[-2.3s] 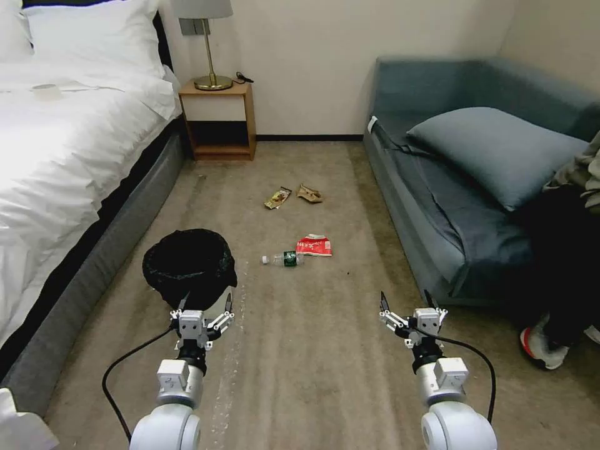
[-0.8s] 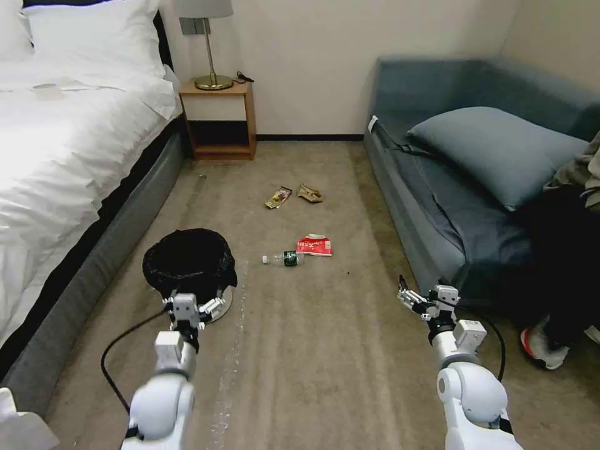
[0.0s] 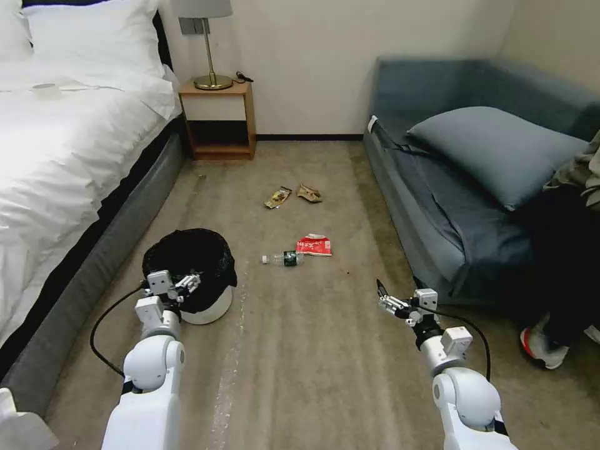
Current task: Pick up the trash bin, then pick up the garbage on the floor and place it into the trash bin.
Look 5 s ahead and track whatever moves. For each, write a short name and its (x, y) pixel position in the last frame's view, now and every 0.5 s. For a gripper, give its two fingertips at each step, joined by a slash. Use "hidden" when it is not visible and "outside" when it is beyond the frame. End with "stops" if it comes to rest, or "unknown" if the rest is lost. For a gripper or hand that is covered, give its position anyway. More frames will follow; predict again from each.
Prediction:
robot's left gripper: (156, 277)/(193, 268) (122, 294)/(157, 270) (116, 301)/(148, 273) (124, 306)/(142, 273) (128, 294)/(150, 263) (136, 291)/(163, 265) (146, 296)/(172, 273) (157, 294)/(168, 284) (162, 292)/(163, 291) (155, 287)/(156, 287) (135, 266)/(136, 265)
robot's right gripper: (414, 279)/(378, 282) (414, 277)/(377, 280) (411, 279)/(374, 284) (404, 281)/(368, 288) (403, 283)/(367, 290) (403, 283)/(367, 290) (402, 283)/(367, 291) (403, 281)/(367, 290) (402, 280)/(367, 288) (407, 277)/(371, 283) (409, 276)/(373, 280)

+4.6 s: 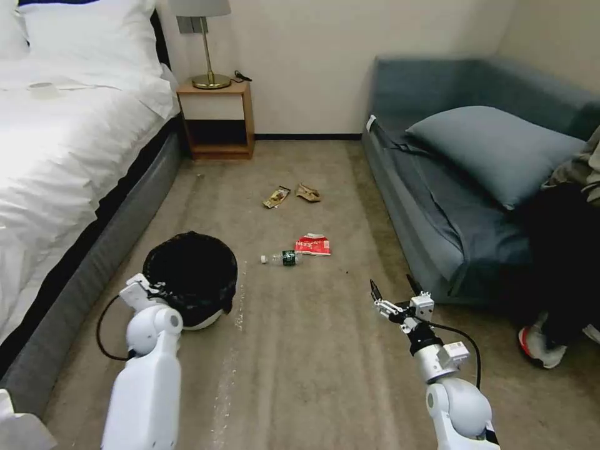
trash bin with black liner: (190, 279) (194, 273) (198, 266) (195, 263) (198, 264) stops
clear plastic bottle with green label: (282, 259) (283, 259) (284, 259) (284, 259) (283, 262) (283, 272) (282, 280) (282, 286) (282, 295) (281, 308) (280, 323)
flattened red paper cup: (312, 246) (313, 246) (314, 246) (314, 246) (314, 249) (314, 258) (315, 266) (316, 272) (317, 280) (316, 291) (317, 304)
robot's left gripper: (152, 286)/(153, 285) (134, 263)/(135, 263) (154, 261)/(155, 261) (152, 261)/(153, 261) (154, 262)/(155, 262) (154, 261)/(155, 261) (156, 262)/(157, 262) stops
robot's right gripper: (408, 277)/(372, 282) (413, 273)/(375, 278) (420, 274)/(382, 276) (420, 275)/(382, 277) (419, 278)/(381, 280) stops

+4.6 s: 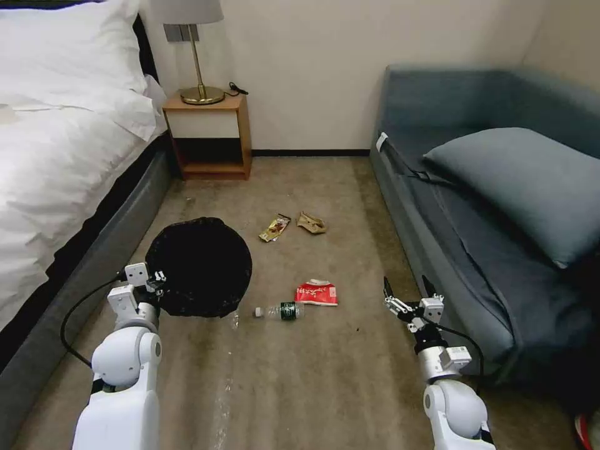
clear plastic bottle with green label: (280, 311) (280, 326) (279, 341) (277, 359) (278, 366) stops
flattened red paper cup: (316, 293) (317, 307) (318, 321) (318, 336) (318, 342) stops
robot's right gripper: (423, 278)/(385, 280) (424, 279)/(386, 280) (424, 280)/(387, 282) (424, 280)/(387, 282) (428, 275)/(390, 275) (404, 264)/(368, 275) (360, 253)/(330, 272) (310, 287)/(290, 316) (285, 329)/(276, 363) (280, 341)/(275, 375) (286, 347)/(282, 380)

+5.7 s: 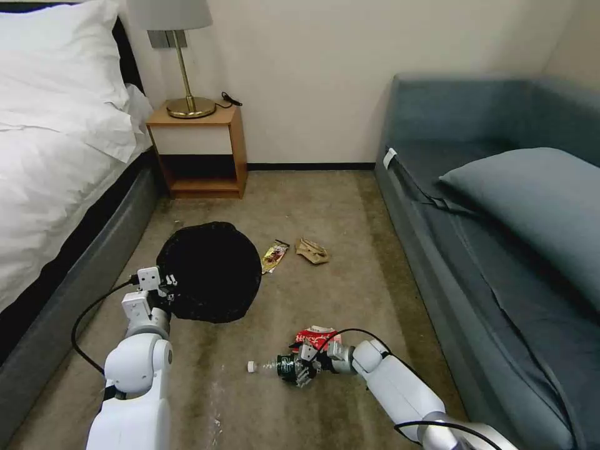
trash bin with black liner: (209, 272) (210, 273) (210, 272) (210, 272) (210, 272) (209, 270) (214, 270) (220, 272) (222, 270) (225, 271) (227, 272)
clear plastic bottle with green label: (278, 366) (278, 366) (278, 362) (277, 358) (274, 343) (289, 312) (300, 274) (301, 239) (267, 232) (232, 247) (232, 253)
robot's left gripper: (166, 268)/(167, 268) (167, 269)/(168, 269) (169, 269)/(170, 269) (169, 269)/(169, 269) (168, 268)/(169, 268) (165, 267)/(166, 267) (174, 267)/(175, 266) (179, 269)/(180, 269) (182, 267)/(183, 266) (186, 269)/(187, 269) (187, 269)/(187, 269)
robot's right gripper: (291, 347)/(285, 379) (295, 354)/(287, 385) (292, 358)/(288, 372) (291, 357)/(288, 366) (286, 346)/(283, 355) (290, 318)/(286, 326) (318, 278)/(310, 284) (313, 246)/(304, 251) (272, 242)/(263, 249) (241, 250)/(234, 259) (244, 256)/(237, 264)

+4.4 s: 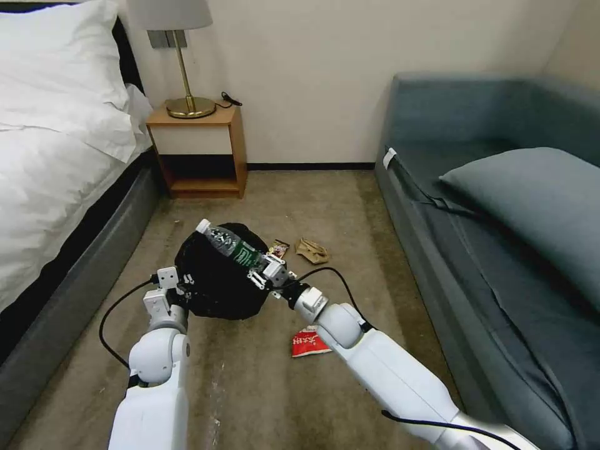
clear plastic bottle with green label: (232, 246) (232, 252) (232, 258) (231, 262) (235, 275) (228, 286) stops
robot's right gripper: (244, 250)/(237, 259) (242, 255)/(235, 263) (243, 262)/(236, 270) (242, 262)/(233, 272) (252, 254)/(229, 280) (254, 253)/(229, 281) (256, 236)/(229, 264) (307, 206)/(275, 227) (336, 226)/(304, 242) (340, 250)/(313, 267) (322, 286)/(304, 310)

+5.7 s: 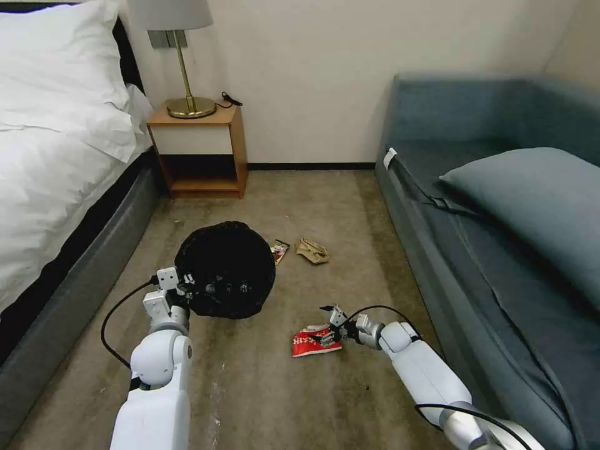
flattened red paper cup: (316, 341) (316, 341) (315, 338) (313, 333) (311, 330) (311, 324) (319, 313) (325, 286) (328, 247) (318, 219) (295, 210)
robot's right gripper: (322, 309)/(310, 336) (327, 315)/(315, 341) (327, 312)/(314, 337) (323, 319)/(316, 332) (320, 326)/(320, 326) (319, 320)/(319, 320) (329, 310)/(329, 310) (344, 291)/(344, 291) (349, 246)/(349, 246) (332, 220)/(331, 220) (304, 214)/(304, 214)

